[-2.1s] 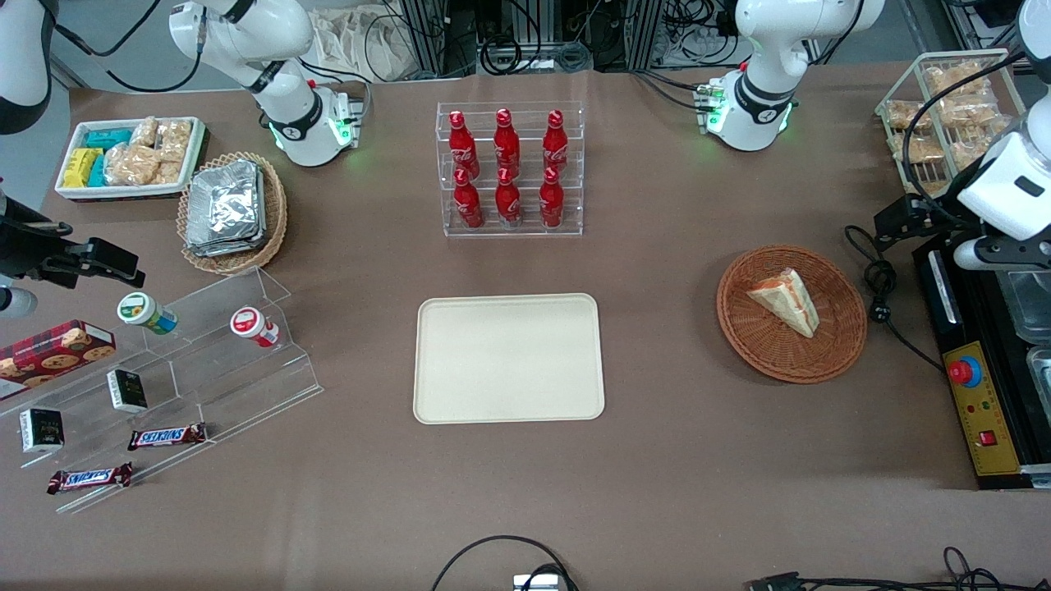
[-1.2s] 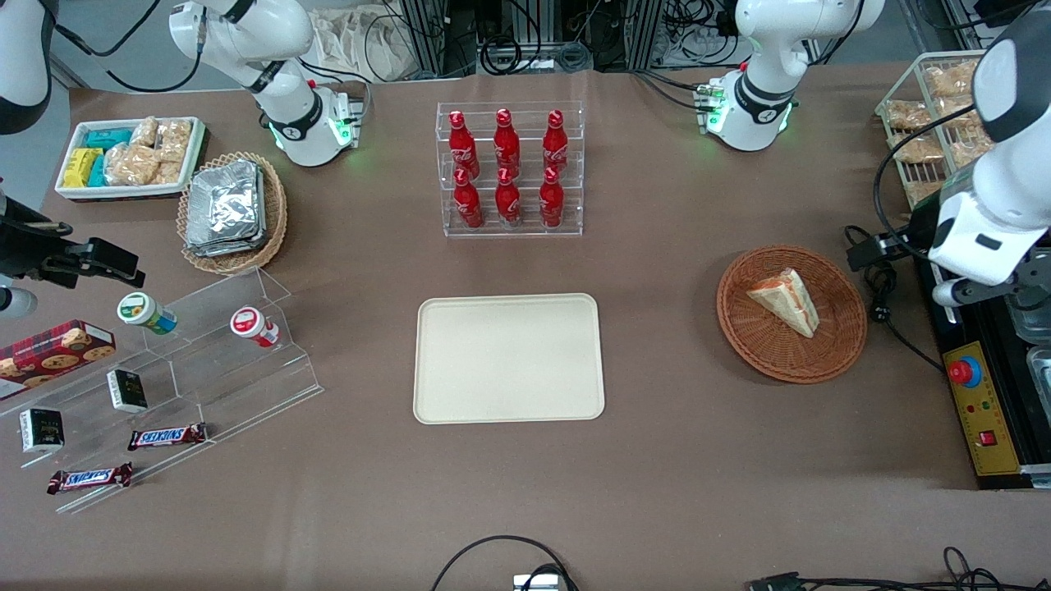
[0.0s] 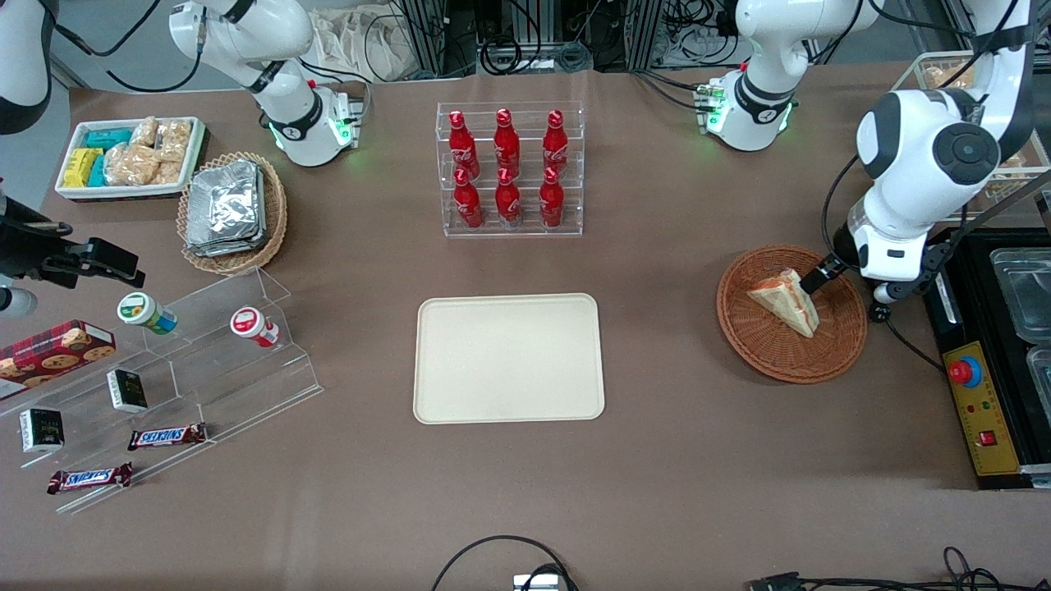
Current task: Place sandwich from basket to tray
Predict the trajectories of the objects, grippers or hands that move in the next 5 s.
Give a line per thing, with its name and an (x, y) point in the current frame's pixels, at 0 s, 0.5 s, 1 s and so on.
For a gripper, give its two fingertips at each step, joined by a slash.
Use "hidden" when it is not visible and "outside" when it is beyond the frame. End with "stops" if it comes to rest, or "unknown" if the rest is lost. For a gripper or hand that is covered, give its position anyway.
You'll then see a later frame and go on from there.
triangular sandwich: (787, 302) (787, 302) (787, 302) (787, 302) (787, 302) (785, 303) (785, 305) (785, 306) (772, 312) (723, 330) (673, 345)
gripper: (806, 289)/(841, 260) (795, 300)/(823, 270) (786, 309)/(811, 279) (779, 310)/(802, 280) (773, 311)/(794, 284) (776, 304)/(785, 294) (786, 290)/(799, 282) (800, 289)/(817, 285) (763, 296)/(782, 294) (717, 310)/(737, 310) (662, 322)/(682, 321)

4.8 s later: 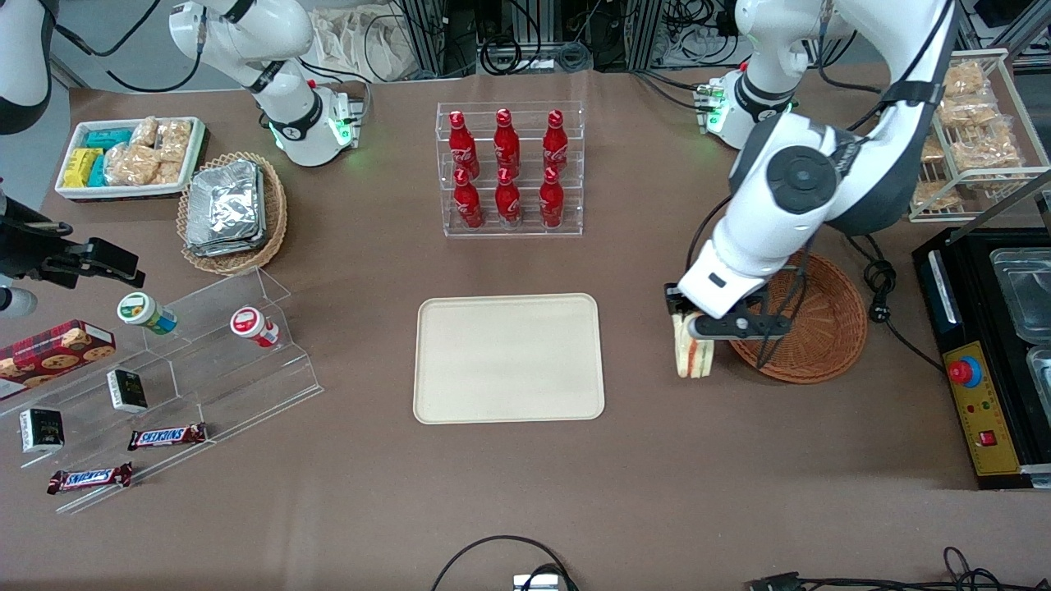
triangular sandwich: (691, 341) (639, 353) (595, 360) (571, 359) (564, 356) stops
gripper: (683, 318)/(702, 318) (624, 334)/(642, 332) (584, 340)/(602, 340) (561, 345)/(577, 344) (555, 344)/(571, 343) (552, 343)/(577, 342) (542, 343)/(585, 340) (559, 358)/(604, 350) (607, 382)/(657, 365) (697, 386)/(749, 357) (750, 373)/(805, 346)

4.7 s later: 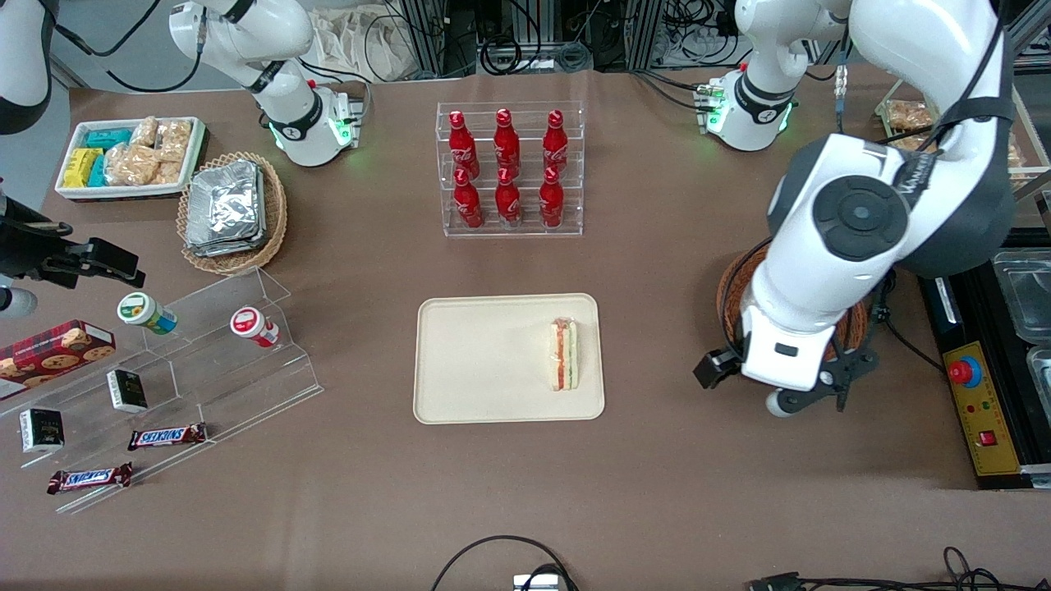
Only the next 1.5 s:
gripper: (712, 382)/(764, 354) (770, 368)/(826, 342) (828, 327)/(890, 310) (888, 258)/(957, 252)

